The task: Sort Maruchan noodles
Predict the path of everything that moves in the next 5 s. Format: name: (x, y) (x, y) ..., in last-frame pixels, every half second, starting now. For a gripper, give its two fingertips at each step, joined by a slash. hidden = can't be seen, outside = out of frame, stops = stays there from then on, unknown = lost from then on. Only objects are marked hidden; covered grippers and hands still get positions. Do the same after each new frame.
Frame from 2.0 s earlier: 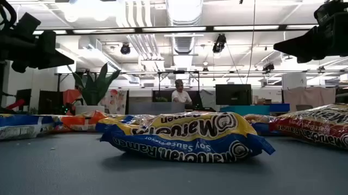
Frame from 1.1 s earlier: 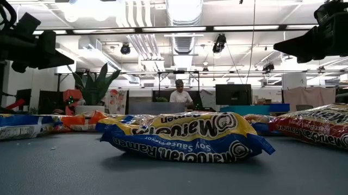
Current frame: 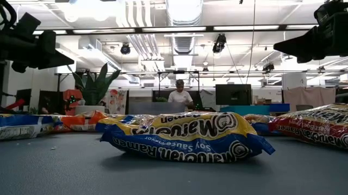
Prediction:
robot's left gripper: (74, 62)/(74, 62) (74, 62)/(74, 62) (74, 62)/(74, 62) (74, 62)/(74, 62) (74, 62)/(74, 62) (74, 62)/(74, 62) (76, 59)/(76, 59) (78, 47)/(79, 47) (81, 39)/(81, 39) (91, 24)/(91, 24) (105, 68)/(105, 68)
robot's right gripper: (278, 52)/(278, 52) (278, 52)/(278, 52) (278, 52)/(278, 52) (278, 52)/(278, 52) (278, 52)/(278, 52) (278, 52)/(278, 52) (277, 38)/(277, 38) (279, 22)/(279, 22) (287, 2)/(287, 2) outside outside

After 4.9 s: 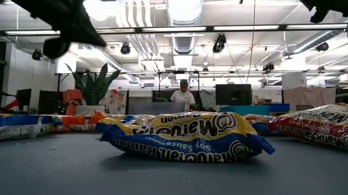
blue and yellow ramen packet: (129, 124) (129, 124) (130, 124) (131, 124) (132, 124) (137, 123) (136, 117) (143, 86) (141, 41) (35, 14) hidden
robot's left gripper: (107, 51)/(107, 51) (111, 86)/(111, 86) (112, 101)/(119, 96) (109, 123)/(129, 113) (116, 130)/(135, 120) (127, 125)/(137, 119) (129, 117)/(129, 117) (139, 80)/(139, 80) (149, 24)/(149, 24) outside outside

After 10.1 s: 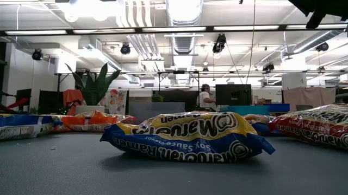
orange ramen packet: (87, 122) (87, 122) (87, 122) (87, 122) (87, 122) (91, 121) (94, 120) (97, 119) stops
red and yellow ramen packet: hidden hidden hidden hidden hidden hidden hidden (177, 118) (177, 112) (177, 105) (175, 103)
robot's left gripper: outside (88, 64)/(88, 64) (164, 63)/(164, 63) (171, 95)/(172, 93) (161, 116)/(173, 105) (171, 124)/(184, 113) (176, 122)/(182, 117) (181, 114)/(181, 114) (184, 77)/(184, 77) (182, 78)/(182, 78) (181, 81)/(181, 81)
robot's right gripper: outside outside outside (281, 11)/(281, 11) (280, 12)/(280, 12) (280, 12)/(280, 12) (281, 10)/(281, 10) stops

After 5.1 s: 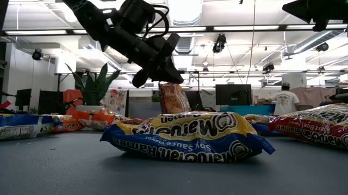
red and yellow ramen packet: (175, 103) (154, 121) (154, 121) (154, 121) (154, 121) (154, 121) (155, 121) (156, 121) (160, 118) (166, 116) (170, 120)
robot's left gripper: (181, 81)/(182, 80) (166, 83)/(171, 80) (137, 100)/(150, 96) (140, 111)/(154, 108) (143, 117)/(156, 115) (148, 122)/(160, 118) (149, 125)/(158, 122) (153, 123)/(155, 123) (156, 113)/(156, 113) (167, 94)/(167, 94) (176, 91)/(176, 91)

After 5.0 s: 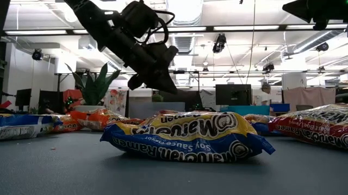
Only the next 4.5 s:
red and yellow ramen packet: (170, 120) (170, 120) (170, 120) (170, 120) (170, 120) (171, 120) (172, 120) (173, 119) (176, 99) (154, 72)
robot's left gripper: (176, 91)/(176, 91) (169, 97)/(174, 94) (150, 110)/(170, 102) (159, 123)/(178, 116) (164, 123)/(178, 118) (167, 122)/(175, 119) (170, 120)/(172, 120) (173, 118)/(173, 118) (176, 81)/(176, 81) (151, 52)/(151, 52)

